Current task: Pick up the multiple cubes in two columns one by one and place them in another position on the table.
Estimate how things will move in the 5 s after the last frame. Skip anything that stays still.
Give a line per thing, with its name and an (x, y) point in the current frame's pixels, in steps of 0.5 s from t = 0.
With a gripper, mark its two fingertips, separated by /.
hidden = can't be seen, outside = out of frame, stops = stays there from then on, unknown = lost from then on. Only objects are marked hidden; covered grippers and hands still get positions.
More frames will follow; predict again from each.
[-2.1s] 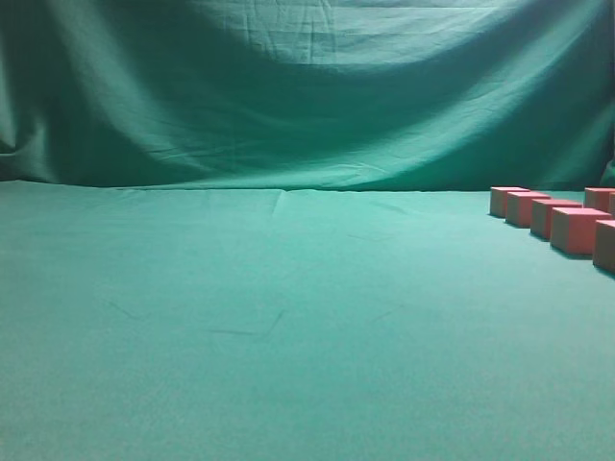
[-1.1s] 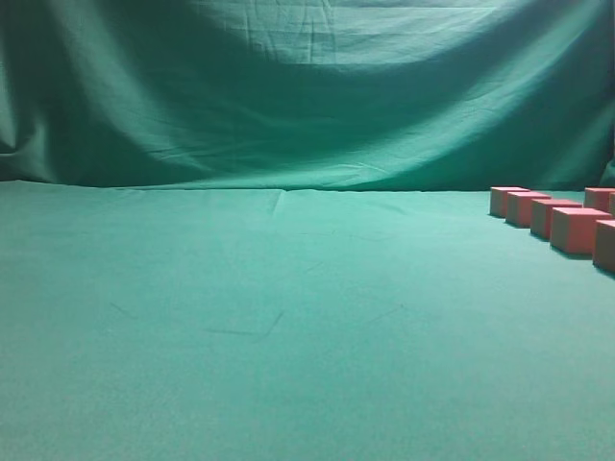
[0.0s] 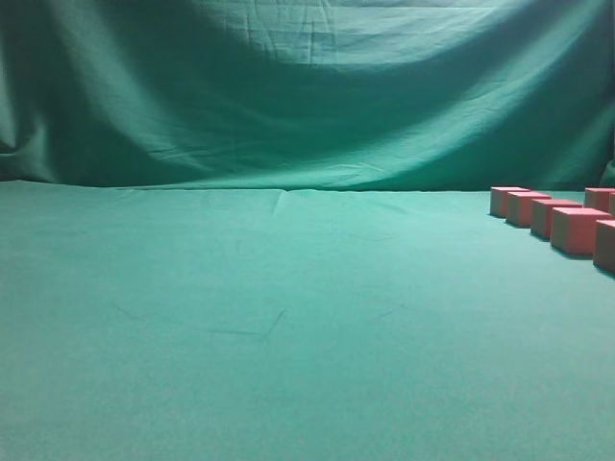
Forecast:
pink cube: (609, 246) (609, 246) (609, 246) (609, 246) (609, 246) (609, 246) hidden hidden hidden (425, 100) (394, 171)
black robot gripper: outside outside outside outside outside (582, 232)/(613, 229) (596, 246)/(613, 242) (610, 259)/(613, 255) (520, 167)/(541, 162) (406, 119)/(441, 114) (379, 188)/(407, 183)

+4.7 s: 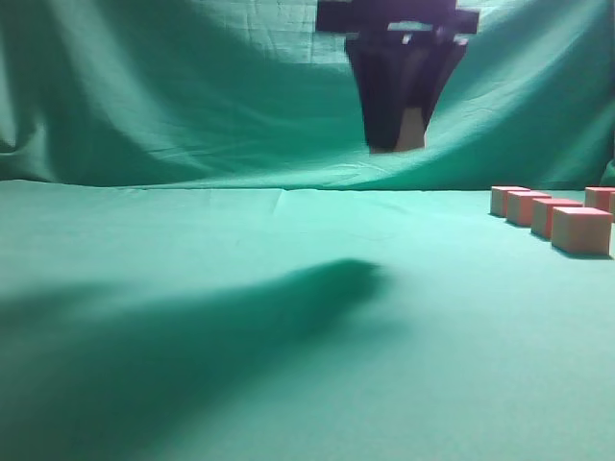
pink cube: (397, 131) (392, 191) (390, 194) (388, 196) (387, 199) (385, 201) (383, 204) (381, 206) (379, 209) (377, 211) (376, 214)
black robot gripper: (381, 150)/(411, 145) (378, 206)/(406, 203) outside outside outside outside outside outside outside outside outside

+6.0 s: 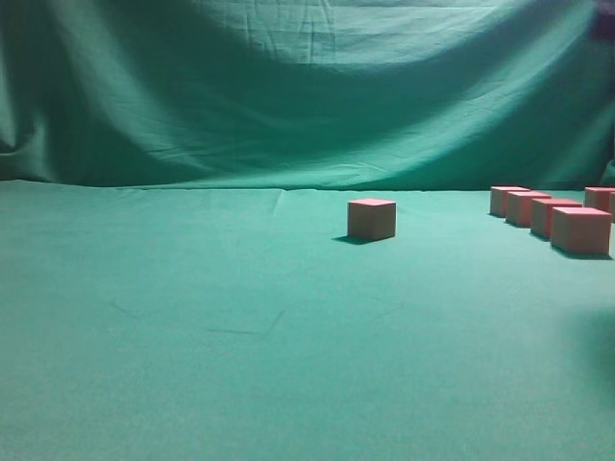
pink cube: hidden (428, 21) (311, 123) (299, 174) (308, 195) (316, 207) (320, 214) stops
black robot gripper: outside (400, 36)/(442, 33) (292, 142)/(318, 136) (285, 194)/(306, 188) (294, 214)/(316, 208) (302, 225)/(323, 220) (307, 231)/(328, 227) (300, 200)/(329, 187) (295, 177)/(331, 159) outside outside

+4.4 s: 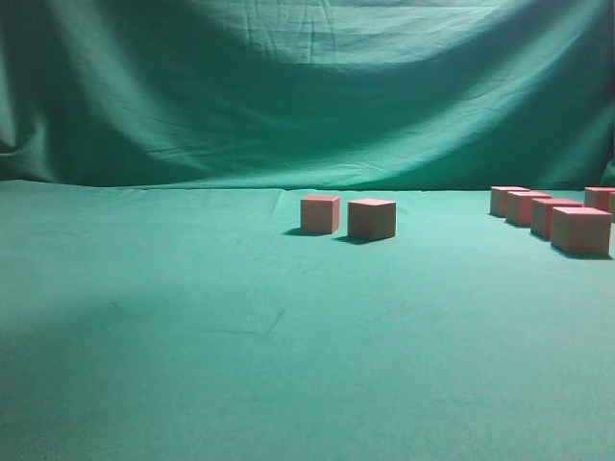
pink cube: (580, 231) (580, 231) (580, 231) (582, 231) (583, 230) (511, 133) (304, 23) (255, 82) (254, 178) (269, 190) (268, 199)
black robot gripper: outside outside (538, 180)/(613, 178) (547, 214)/(612, 211) (556, 248)/(609, 245) (476, 150)/(538, 146) (272, 35)/(324, 33) (232, 96)/(270, 93) (242, 198)/(263, 193) (263, 210)/(275, 204) (263, 218)/(273, 212)

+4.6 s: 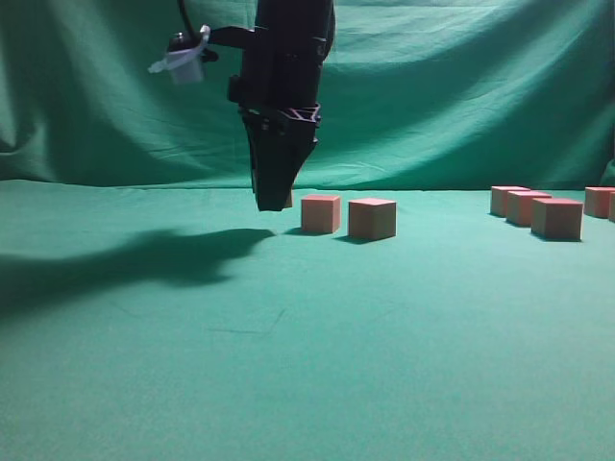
pink cube: (274, 190) (266, 202) (262, 209) (261, 214) stops
black robot gripper: (270, 210)/(279, 204) (260, 222)/(270, 215) (257, 228)/(267, 222) (255, 233)/(266, 227) (255, 235)/(265, 230) outside outside outside outside outside outside

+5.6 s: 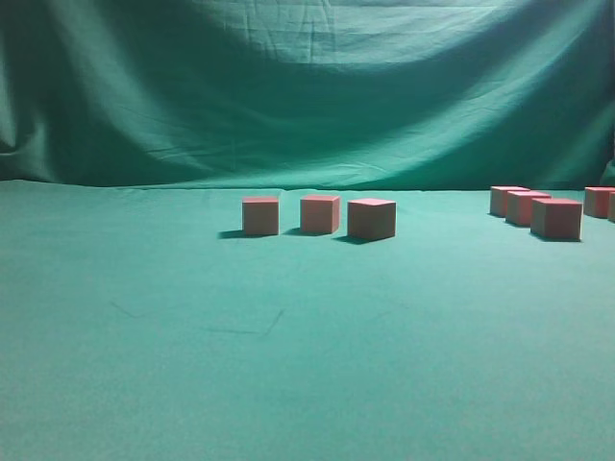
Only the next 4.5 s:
pink cube: hidden hidden hidden (251, 58) (239, 101) (223, 162) (216, 204) (218, 215) (219, 219) (220, 223)
black robot gripper: outside outside outside (222, 69)/(278, 77) (211, 114)/(265, 119) (197, 175)/(247, 178) (191, 217)/(240, 218) (194, 229)/(242, 230) (195, 232)/(244, 234) (196, 236)/(245, 237)

